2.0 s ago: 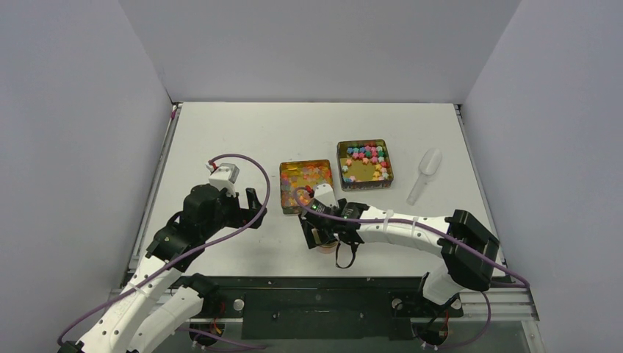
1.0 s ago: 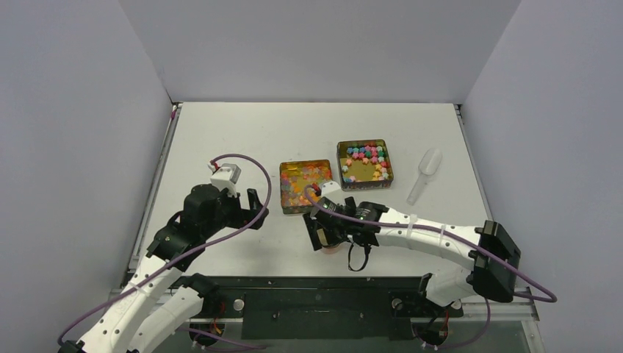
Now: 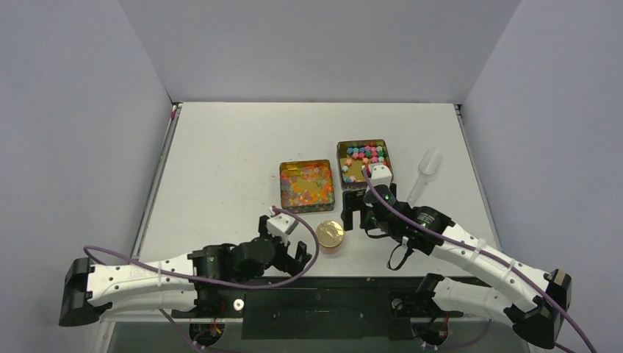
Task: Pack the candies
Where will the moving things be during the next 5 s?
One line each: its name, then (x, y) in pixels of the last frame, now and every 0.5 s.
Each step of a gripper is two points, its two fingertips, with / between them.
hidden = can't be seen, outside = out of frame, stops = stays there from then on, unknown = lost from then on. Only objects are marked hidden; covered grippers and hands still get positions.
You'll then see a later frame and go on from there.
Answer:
robot's left gripper: (288, 237)/(311, 254) (298, 244)/(319, 263) (310, 246)/(329, 266) (317, 236)/(336, 255) (324, 231)/(342, 250) (329, 231)/(344, 248) stops
robot's right gripper: (341, 215)/(369, 211) (350, 211)/(376, 209) (348, 216)/(373, 213) (348, 218)/(371, 216) (344, 220)/(363, 218) (338, 220)/(348, 218) (336, 222)/(341, 221) (335, 223)/(338, 222) (335, 225)/(338, 224) (340, 232)/(341, 232) (341, 248)/(344, 247)

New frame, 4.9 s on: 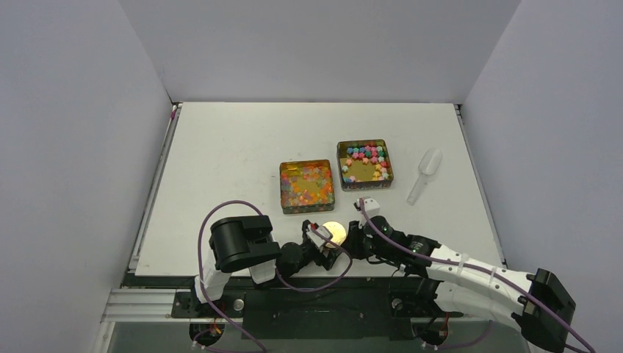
robot's right gripper: (340, 246)/(342, 246) (342, 234)/(350, 232) (338, 221)/(346, 219) (332, 224)/(339, 222) (331, 225)/(336, 223) (333, 226)/(337, 224) (337, 233)/(341, 232) (336, 250)/(340, 249) (340, 232)/(346, 231) (335, 221)/(339, 220) (332, 223)/(336, 222)

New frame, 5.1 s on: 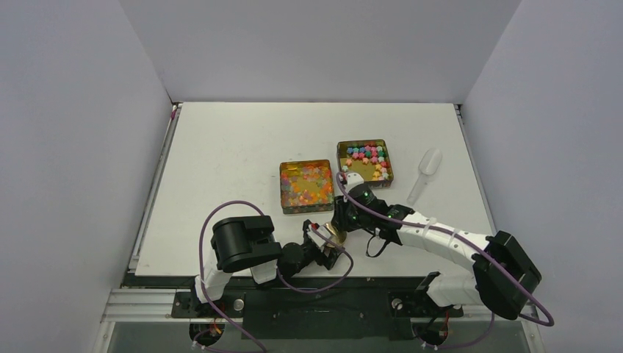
robot's right gripper: (331, 223)/(335, 222) (337, 231)/(341, 230) (337, 250)/(341, 248) (341, 232)/(347, 231) (338, 224)/(343, 223) (333, 223)/(336, 222) (333, 222)/(335, 222) (338, 228)/(340, 227) (345, 249)/(349, 248) (350, 243)/(362, 241) (348, 236)/(367, 233)

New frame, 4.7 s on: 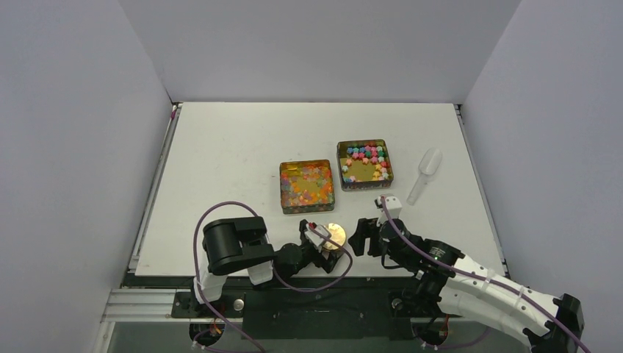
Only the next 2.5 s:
robot's left gripper: (326, 232)/(344, 251) (321, 237)/(340, 256) (309, 240)/(328, 260) (287, 205)/(314, 218) (227, 178)/(257, 177) (220, 184)/(248, 182)
robot's right gripper: (349, 240)/(366, 238) (349, 230)/(369, 227) (356, 214)/(381, 213) (377, 191)/(407, 197) (408, 173)/(438, 187) (409, 183)/(437, 194)

